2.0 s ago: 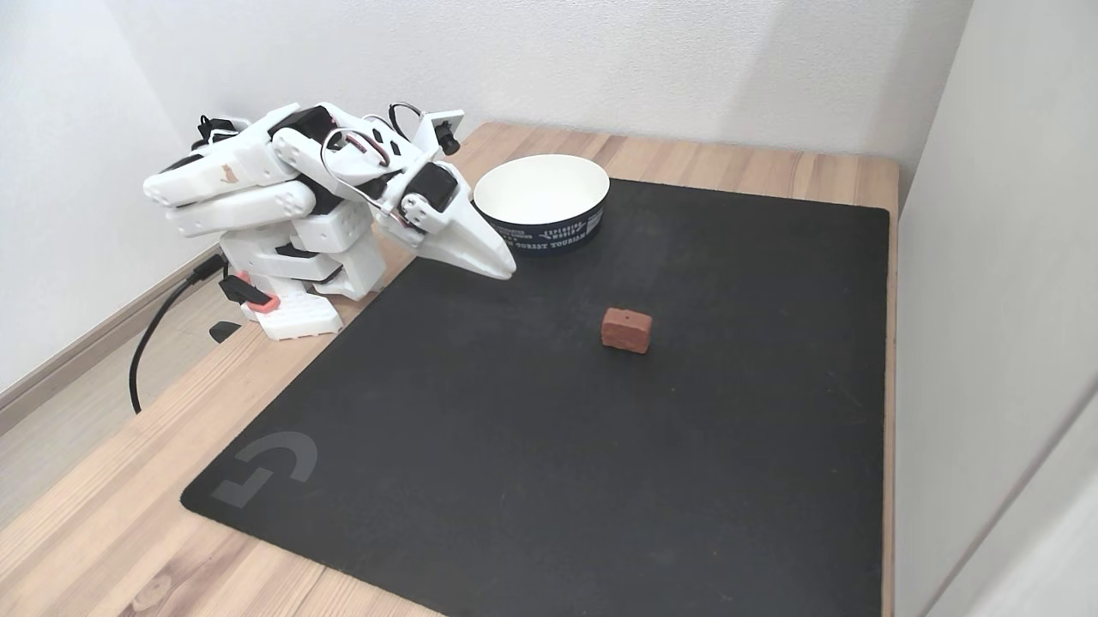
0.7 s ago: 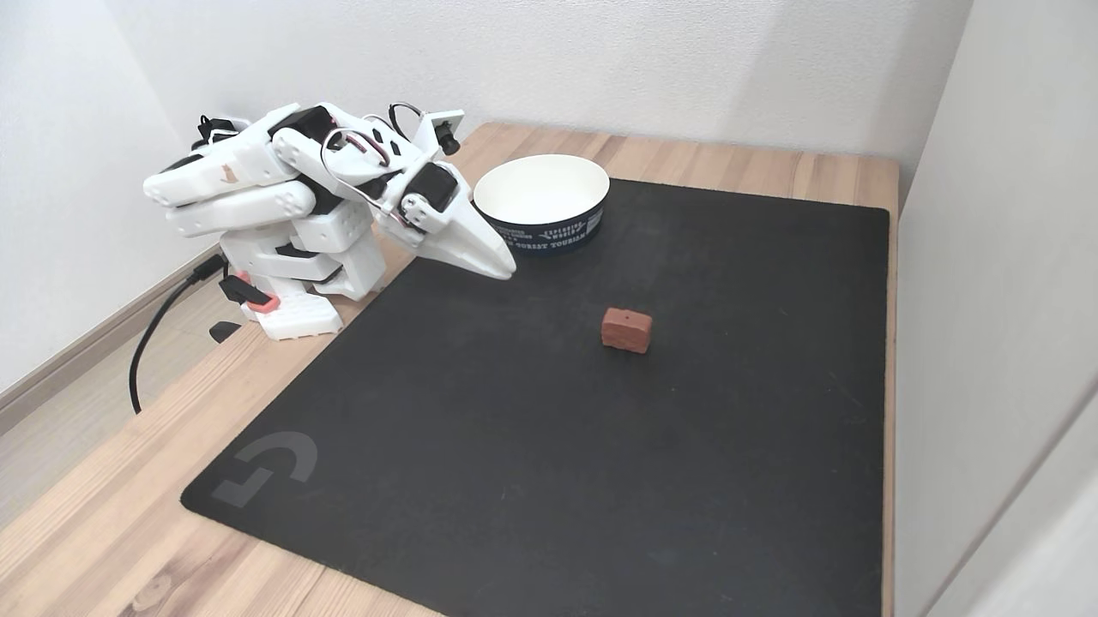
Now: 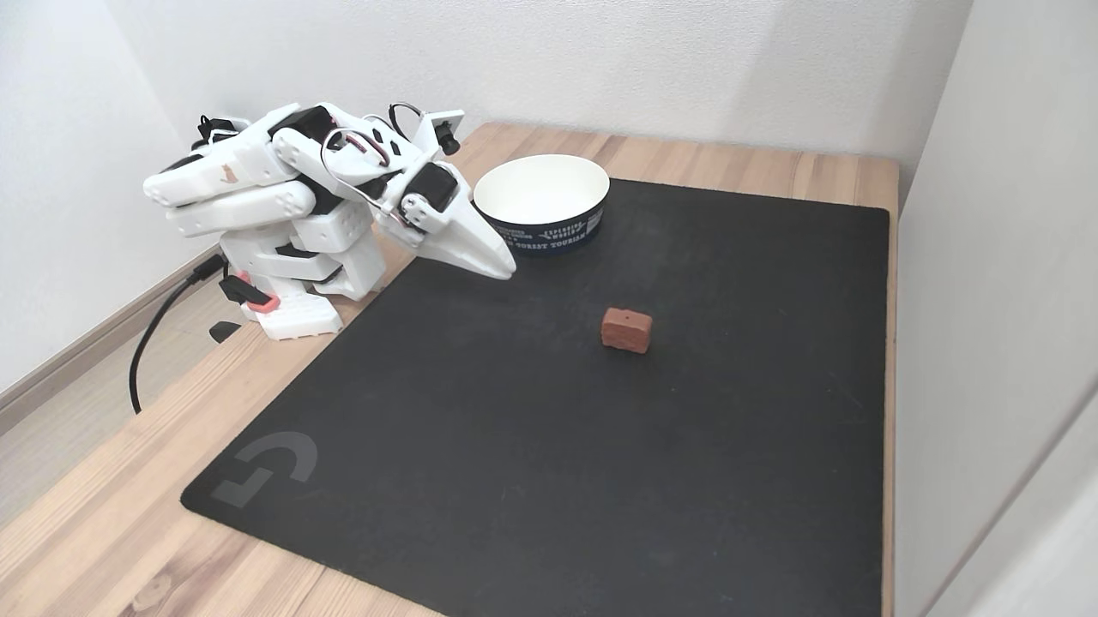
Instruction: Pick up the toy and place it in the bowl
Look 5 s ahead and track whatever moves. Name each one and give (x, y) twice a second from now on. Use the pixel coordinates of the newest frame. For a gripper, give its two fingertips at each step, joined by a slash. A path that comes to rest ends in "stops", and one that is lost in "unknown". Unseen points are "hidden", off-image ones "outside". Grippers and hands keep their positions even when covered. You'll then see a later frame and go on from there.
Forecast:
gripper: (510, 280)/(510, 280) (510, 280)/(510, 280) (509, 281)/(510, 280) (510, 277)/(510, 277) (511, 250)/(511, 249) (569, 230)/(570, 229) (619, 260)/(619, 260) (632, 291)/(633, 291) (622, 295)/(622, 295) stops

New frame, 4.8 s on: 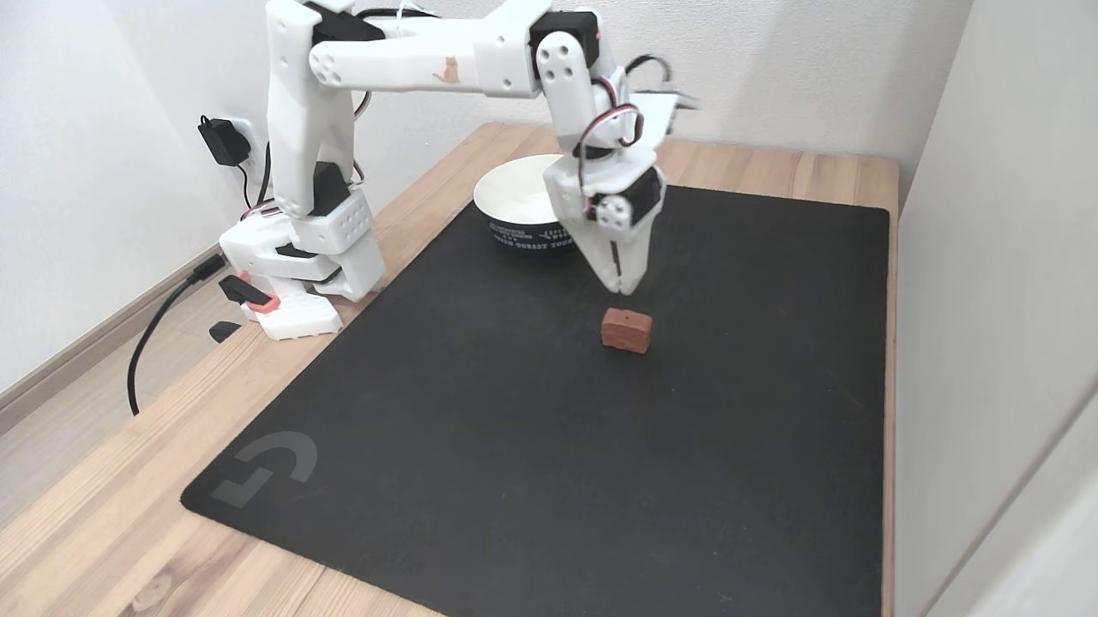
red-brown toy block: (626, 331) (626, 331) (626, 331) (626, 331) (626, 331) (626, 331) (626, 331) (625, 331) (635, 330) (670, 236) (635, 144)
gripper: (616, 294)/(617, 294) (627, 288)/(627, 288) (606, 292)/(605, 293) (614, 297)/(602, 318) (625, 294)/(611, 319) (628, 293)/(616, 317) (628, 334)/(617, 358) (633, 339)/(624, 358) (634, 343)/(632, 348) (701, 244)/(700, 249) (657, 138)/(659, 141)

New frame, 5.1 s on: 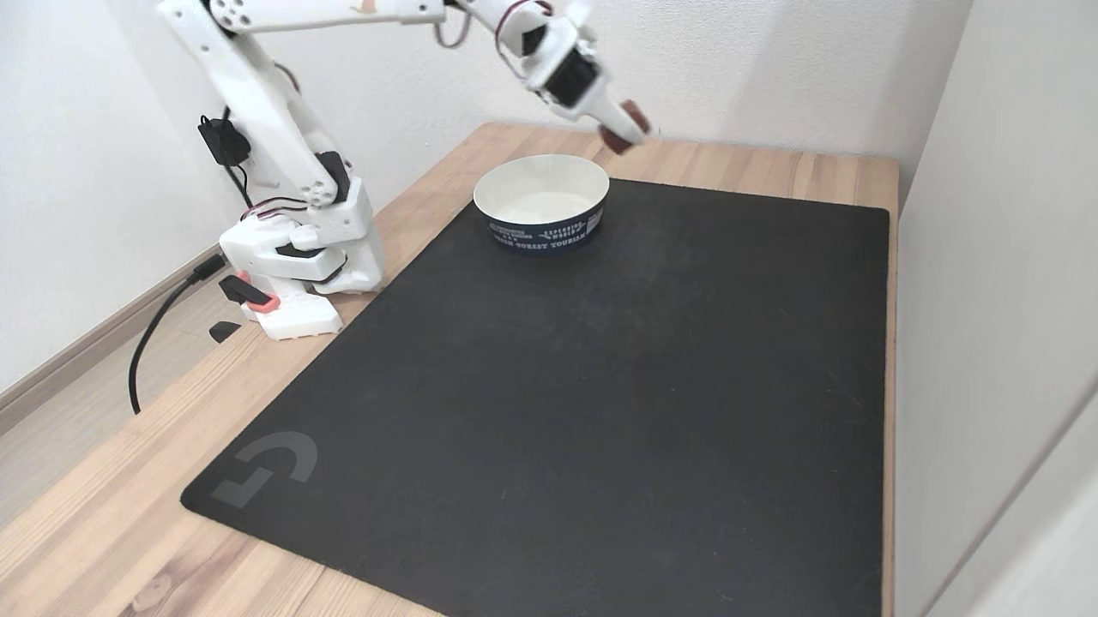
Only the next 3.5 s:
red-brown toy block: (624, 127) (564, 155) (527, 181) (527, 207) (527, 216) stops
gripper: (637, 133)/(638, 136) (555, 152)/(557, 155) (540, 173)/(541, 176) (541, 174)/(546, 183) (560, 170)/(561, 170) (550, 212)/(550, 212) (539, 236)/(539, 235) (515, 273)/(515, 272)

